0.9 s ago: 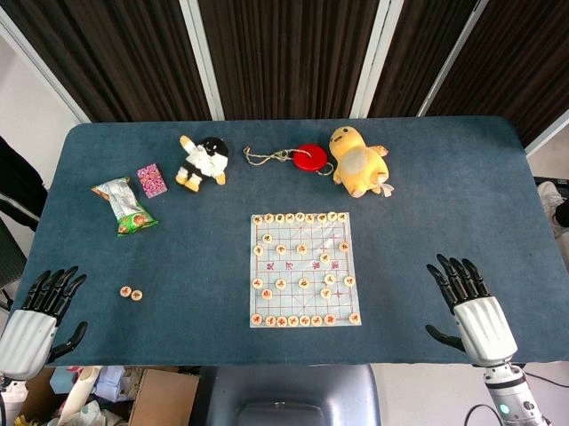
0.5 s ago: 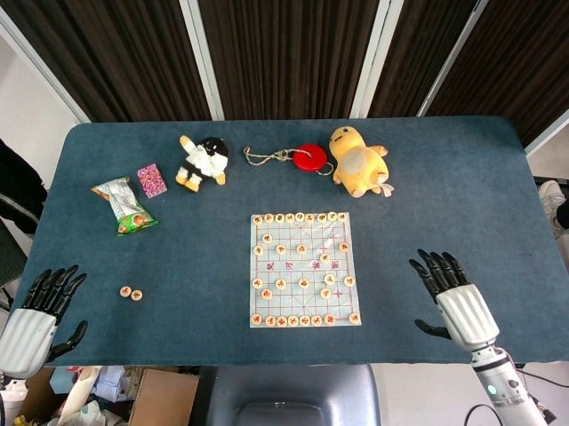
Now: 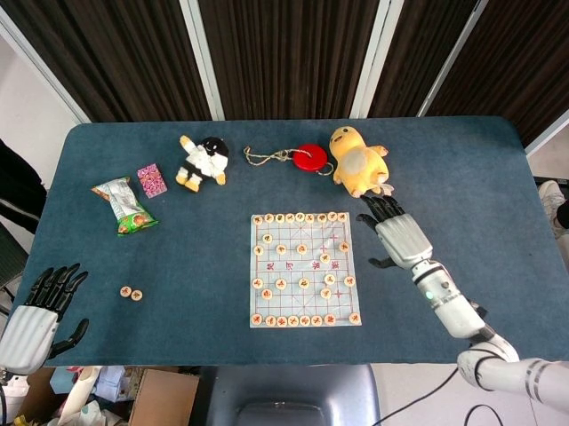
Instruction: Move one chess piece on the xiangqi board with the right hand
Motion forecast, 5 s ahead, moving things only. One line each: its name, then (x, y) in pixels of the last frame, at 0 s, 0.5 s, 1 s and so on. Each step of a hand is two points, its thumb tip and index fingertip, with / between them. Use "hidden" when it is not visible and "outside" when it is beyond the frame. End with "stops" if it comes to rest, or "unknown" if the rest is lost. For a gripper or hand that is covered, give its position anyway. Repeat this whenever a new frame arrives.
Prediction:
round wooden xiangqi piece: (301, 249) (301, 249) (301, 249) (301, 249) (301, 249) (301, 249) (299, 256) (300, 268) (302, 272) stops
right robot hand: (370, 260)/(357, 217) (326, 250)/(318, 225) (316, 255)/(308, 234) (310, 256)/(303, 238) (305, 256)/(299, 240) (302, 255)/(299, 242) (299, 263)/(294, 250) (302, 274)/(295, 262) (304, 278)/(298, 266) (305, 277)/(296, 263) (321, 278)/(304, 248)

